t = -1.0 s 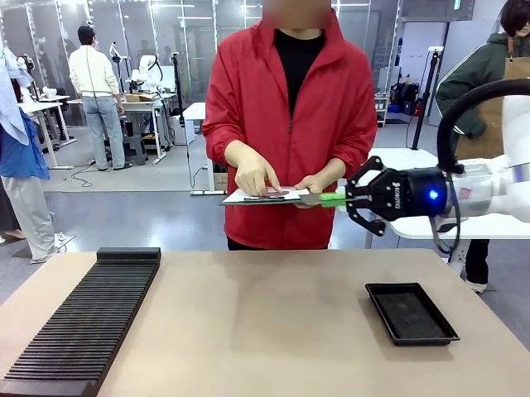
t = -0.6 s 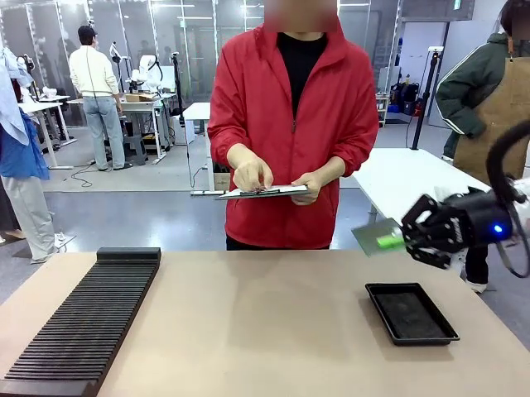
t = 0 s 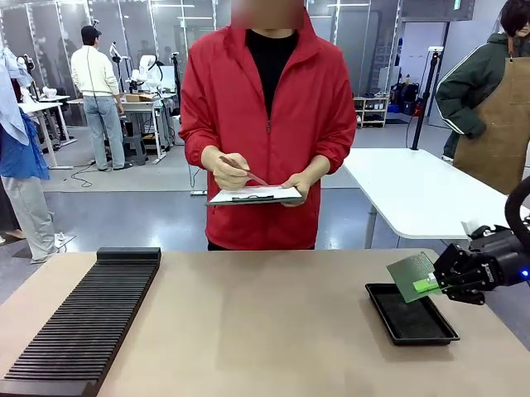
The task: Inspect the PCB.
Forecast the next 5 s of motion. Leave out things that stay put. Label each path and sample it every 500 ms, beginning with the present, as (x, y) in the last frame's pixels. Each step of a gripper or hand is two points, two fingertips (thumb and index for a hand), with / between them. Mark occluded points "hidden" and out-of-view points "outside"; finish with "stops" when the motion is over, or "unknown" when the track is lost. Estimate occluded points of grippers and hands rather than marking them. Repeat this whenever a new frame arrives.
green circuit board: (415, 277) (418, 280) (413, 291) (407, 300) (404, 299) (399, 300) (400, 306) (403, 310) stops
clipboard with white paper: (256, 195) (250, 194) (253, 193) (251, 194) (252, 193) (256, 192) (262, 192) (272, 190) (279, 189) (275, 188) (267, 195)
red pen: (244, 171) (235, 167) (228, 166) (241, 168) (253, 166) (253, 163) (254, 163) (256, 157) (262, 155) (263, 176) (262, 192)
hand on the left: (248, 170)/(246, 175) (238, 165)/(238, 171) (232, 165)/(231, 170) (244, 167)/(244, 173) (255, 167)/(255, 173) (254, 161)/(254, 168) (257, 160)/(257, 168) (258, 154)/(258, 162) (268, 155)/(264, 164) (272, 176)/(262, 182) (254, 185)/(243, 193)
hand on the right: (282, 186)/(282, 203) (275, 185)/(273, 202) (277, 184)/(275, 200) (279, 184)/(277, 201) (281, 184)/(280, 201) (284, 184)/(282, 201) (290, 184)/(287, 200) (298, 183)/(295, 199) (306, 181)/(303, 196) (302, 180)/(300, 195) (292, 183)/(292, 200)
robot's right gripper: (417, 290)/(417, 288) (420, 291)/(419, 289) (419, 310)/(418, 309) (411, 314)/(410, 313) (408, 313)/(407, 312) (402, 313)/(399, 311) (412, 316)/(393, 304) (426, 310)/(398, 294) (431, 306)/(399, 289) stops

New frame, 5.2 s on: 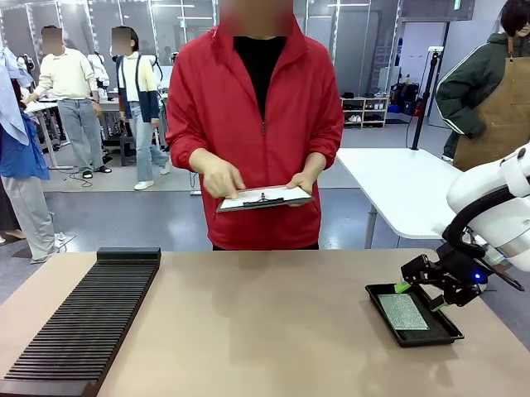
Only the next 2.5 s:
clipboard with white paper: (265, 198) (268, 200) (273, 200) (281, 200) (278, 199) (259, 196)
red pen: (263, 197) (266, 200) (271, 201) (279, 201) (276, 199) (258, 195)
hand on the left: (243, 187)/(234, 197) (239, 191)/(228, 202) (241, 191)/(228, 202) (250, 190)/(236, 198) (247, 190)/(233, 199) (228, 189)/(215, 199)
hand on the right: (288, 186)/(289, 203) (292, 188)/(298, 203) (299, 190)/(307, 203) (306, 191)/(314, 204) (304, 190)/(309, 204) (286, 187)/(285, 204)
robot's right gripper: (431, 307)/(399, 290) (426, 277)/(397, 248) (527, 265)/(517, 211) outside outside outside

